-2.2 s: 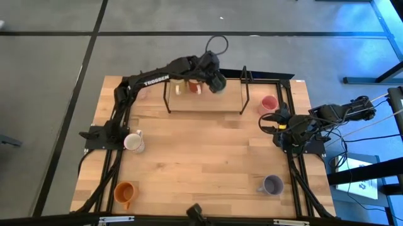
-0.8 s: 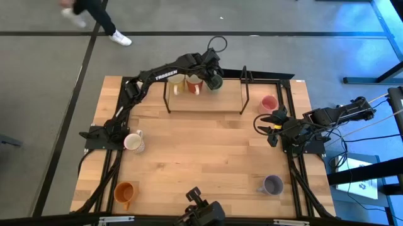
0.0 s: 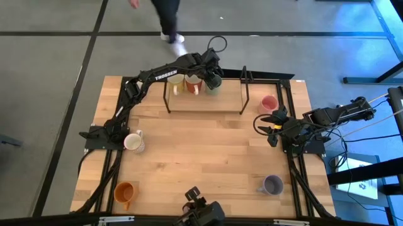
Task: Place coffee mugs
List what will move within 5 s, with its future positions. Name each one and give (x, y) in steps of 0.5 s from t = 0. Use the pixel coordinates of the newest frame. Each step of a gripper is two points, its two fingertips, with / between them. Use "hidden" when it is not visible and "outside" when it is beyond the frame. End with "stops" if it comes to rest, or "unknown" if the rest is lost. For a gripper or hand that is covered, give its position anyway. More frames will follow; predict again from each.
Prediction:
pink mug: (268, 105) (268, 105) (268, 105) (268, 105) (268, 105) hidden hidden hidden (262, 119) (245, 130) (234, 133)
robot's left gripper: (209, 74)/(212, 77) (216, 73)/(218, 77) (227, 93)/(228, 97) (221, 104)/(221, 109) (198, 96)/(199, 101) (196, 94)/(197, 99) (196, 94)/(197, 99) (196, 94)/(197, 99) (196, 94)/(197, 99) (197, 97)/(197, 102) (198, 102)/(199, 107)
robot's right gripper: (258, 127)/(261, 121) (258, 127)/(261, 121) (259, 127)/(261, 120) (259, 121)/(263, 116) (264, 112)/(269, 109) (264, 109)/(269, 106) (263, 110)/(266, 108) (265, 112)/(265, 112) (258, 125)/(258, 125) (243, 136)/(243, 136) (233, 139)/(233, 139)

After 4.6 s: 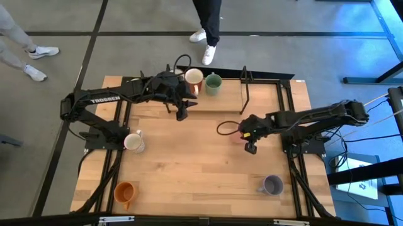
robot's left gripper: (197, 99)/(198, 104) (198, 102)/(199, 107) (205, 109)/(207, 116) (223, 113)/(225, 120) (230, 116)/(233, 121) (230, 116)/(233, 122) (227, 99)/(231, 105) (214, 63)/(219, 69) (213, 68)/(217, 73) (212, 73)/(215, 78) (215, 75)/(216, 80)
robot's right gripper: (240, 138)/(240, 138) (232, 139)/(232, 139) (234, 142)/(234, 136) (247, 126)/(249, 119) (251, 121)/(253, 113) (254, 122)/(256, 115) (254, 120)/(256, 113) (254, 115)/(257, 109) stops

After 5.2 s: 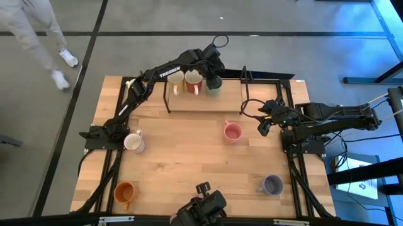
green mug: (213, 85) (217, 86) (222, 87) (219, 102) (213, 130) (213, 139) (214, 143) (215, 145) stops
robot's left gripper: (215, 76)/(216, 79) (216, 78)/(217, 79) (221, 78)/(222, 78) (217, 92)/(217, 93) (212, 120)/(212, 120) (210, 132)/(210, 132) (210, 138)/(211, 139) (208, 138)/(211, 143) (208, 131)/(206, 137) (210, 134)/(207, 139) (211, 140)/(210, 142)

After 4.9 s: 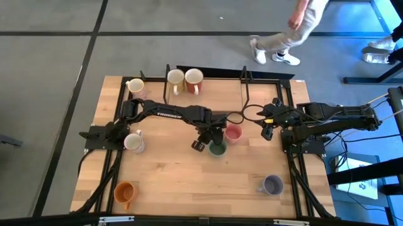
green mug: (217, 148) (218, 135) (218, 122) (213, 102) hidden hidden hidden hidden hidden (212, 91) (212, 91)
robot's left gripper: (211, 139)/(209, 142) (205, 145)/(205, 147) (206, 125)/(207, 127) (207, 103)/(209, 103) (208, 100)/(210, 100) (205, 98)/(207, 98) (206, 98)/(208, 99) (206, 98)/(210, 100) (209, 94)/(213, 97) (215, 85)/(217, 88) (214, 88)/(215, 92)

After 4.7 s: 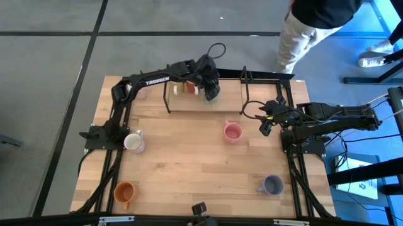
robot's left gripper: (215, 86)/(217, 90) (212, 84)/(214, 88) (213, 81)/(215, 85) (213, 76)/(215, 80) (220, 93)/(221, 97) (214, 93)/(215, 97) (212, 96)/(213, 100) (212, 88)/(214, 92) (217, 87)/(219, 91) (222, 111)/(223, 117) (197, 122)/(198, 127)
robot's right gripper: (255, 115)/(259, 109) (255, 114)/(259, 108) (255, 114)/(259, 108) (255, 114)/(259, 108) (255, 115)/(259, 109) (255, 116)/(259, 110) (255, 116)/(259, 110) (255, 116)/(259, 110) (255, 116)/(259, 110) (248, 124)/(250, 117) (238, 130)/(240, 123)

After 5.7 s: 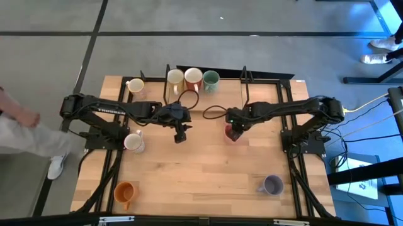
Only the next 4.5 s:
pink mug: (232, 132) (230, 141) (221, 139) (216, 138) (215, 138) (215, 138) (214, 137) stops
robot's left gripper: (191, 122)/(192, 127) (192, 122)/(192, 127) (192, 122)/(192, 127) (192, 121)/(192, 126) (195, 128)/(195, 133) (203, 132)/(204, 137) (208, 145)/(208, 150) (198, 134)/(199, 139) (175, 118)/(176, 123) (173, 117)/(174, 122)
robot's right gripper: (235, 130)/(238, 127) (228, 133)/(228, 133) (217, 134)/(216, 134) (215, 129)/(213, 122) (229, 148)/(229, 142) (223, 150)/(225, 146) (222, 135)/(225, 131) (220, 127)/(222, 122) (211, 127)/(215, 118) (213, 128)/(215, 123)

